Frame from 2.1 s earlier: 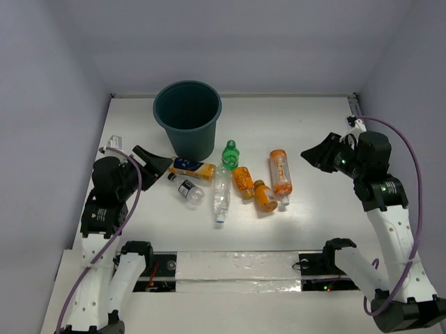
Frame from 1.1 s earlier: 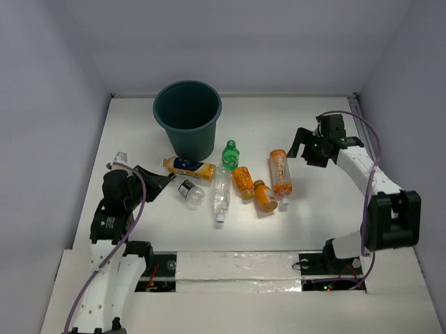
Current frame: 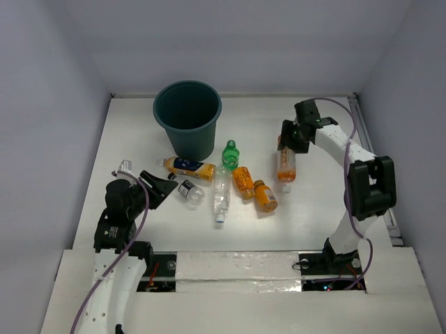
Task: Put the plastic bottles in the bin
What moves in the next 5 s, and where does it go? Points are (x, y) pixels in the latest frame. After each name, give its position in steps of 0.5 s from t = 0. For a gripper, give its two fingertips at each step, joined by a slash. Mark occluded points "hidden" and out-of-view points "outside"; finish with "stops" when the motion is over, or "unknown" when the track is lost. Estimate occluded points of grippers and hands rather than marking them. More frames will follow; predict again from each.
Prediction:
tall orange-labelled bottle: (286, 162) (270, 72) (228, 78) (193, 97) (184, 126) stops
yellow bottle with blue label: (189, 168) (189, 168) (189, 168) (189, 168) (189, 168) (189, 169) (187, 171) (181, 168) (175, 161) (170, 129) (168, 93)
small clear bottle with black cap: (187, 189) (187, 189) (187, 189) (187, 189) (187, 189) (187, 189) (181, 194) (167, 206) (171, 202) stops
small orange juice bottle: (265, 197) (265, 197) (265, 197) (265, 197) (265, 197) (265, 197) (266, 197) (271, 196) (277, 195) stops
robot's left gripper: (170, 189)/(176, 183) (168, 185)/(175, 175) (165, 180)/(174, 165) (158, 176)/(168, 158) (160, 168)/(170, 151) (163, 169)/(173, 153) (166, 160)/(169, 154) (155, 152)/(158, 147) (143, 140)/(147, 134) (118, 95)/(123, 88) (135, 68)/(142, 62)
robot's right gripper: (278, 149)/(291, 152) (265, 54)/(277, 59) (212, 41)/(221, 49) (190, 64)/(209, 69) (222, 75)/(230, 76) (229, 153)/(239, 150) (227, 172)/(242, 168) (221, 182)/(240, 180) (218, 185)/(237, 184) (219, 190)/(233, 189) (222, 179)/(235, 178)

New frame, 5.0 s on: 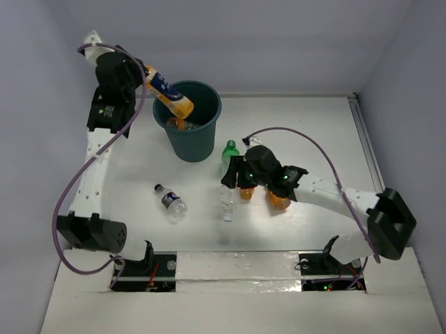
tall orange-labelled bottle: (183, 125) (182, 124) (180, 122) (179, 121) (178, 118) (179, 123) stops
yellow bottle with blue label: (167, 92) (183, 103) (193, 103) (196, 107) (204, 117) (202, 122) (201, 120) (201, 118) (202, 117) (206, 117) (206, 117)
clear bottle with white cap: (228, 189) (220, 139) (208, 95) (202, 96) (185, 123) (187, 125) (191, 126) (191, 126) stops
small clear bottle with black cap: (171, 201) (171, 201) (171, 201) (171, 201) (171, 201) (170, 191) (165, 161) (149, 72) (172, 96) (188, 102) (187, 102)
green bottle: (231, 157) (231, 157) (231, 157) (231, 157) (231, 157) (231, 157) (231, 157) (232, 155) (239, 154) (241, 114) (219, 77)
small orange juice bottle: (277, 195) (276, 195) (273, 196) (269, 196) (268, 196) (272, 196) (274, 196) (271, 196) stops
robot's left gripper: (132, 67)/(139, 61) (145, 73)/(164, 61) (146, 135)/(158, 126) (161, 200)/(176, 181) (163, 211)/(179, 191) (166, 198)/(174, 190) (162, 169)/(169, 161) (145, 76)/(154, 67) (166, 91)/(178, 84) (161, 94)/(179, 84) (161, 141)/(171, 136)
robot's right gripper: (223, 181)/(235, 180) (215, 123)/(229, 120) (200, 82)/(216, 81) (198, 79)/(220, 78) (225, 89)/(225, 89) (223, 145)/(244, 141) (225, 145)/(244, 142) (228, 143)/(242, 142) (235, 143)/(243, 141) (249, 94)/(259, 94) (220, 62)/(228, 63)

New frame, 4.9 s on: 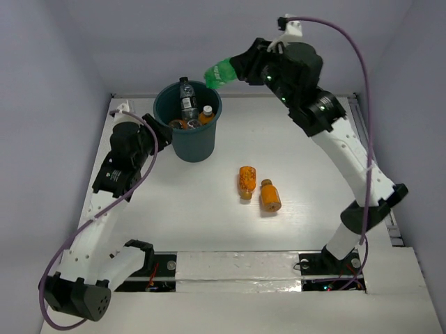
small clear bottle with black cap: (188, 102) (180, 108) (181, 113) (183, 113) (183, 113) (183, 113) (183, 113) hidden hidden hidden hidden
green bottle: (224, 72) (186, 109) (190, 108) (197, 106) stops
small patterned orange bottle: (247, 182) (247, 182) (247, 182) (247, 182) (247, 182) (245, 175) (213, 130) (184, 110) (175, 115) (173, 117) (170, 114)
small orange juice bottle: (270, 196) (269, 196) (268, 196) (270, 196) (268, 196) (268, 196) (267, 194) (265, 178) (253, 131) (210, 79) (194, 106)
robot's left gripper: (161, 134)/(170, 128) (163, 164)/(174, 159) (182, 175)/(195, 171) (216, 185)/(237, 186) (232, 179)/(254, 179) (237, 179)/(250, 180) (217, 118)/(231, 115) (177, 107)/(191, 103) (164, 97)/(190, 94) (153, 105)/(178, 100) (129, 123)/(156, 113)
robot's right gripper: (230, 59)/(239, 60) (188, 92)/(197, 93) (183, 87)/(206, 87) (255, 105)/(255, 105) (261, 189)/(282, 192) (262, 198)/(282, 202) (260, 201)/(277, 203) (259, 187)/(273, 189) (246, 139)/(261, 141) (198, 87)/(213, 89) (179, 104)/(198, 105)

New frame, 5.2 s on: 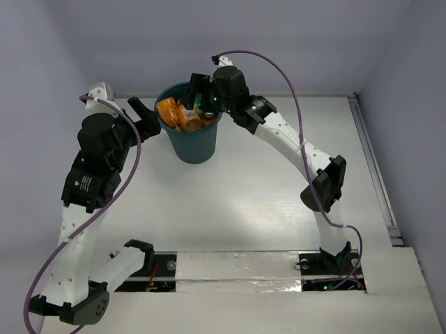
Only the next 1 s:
robot's left gripper: (129, 123)/(156, 113) (134, 120)/(160, 110) (108, 109)/(135, 100)
robot's right gripper: (181, 100)/(201, 102) (251, 91)/(251, 91) (354, 113)/(374, 123)

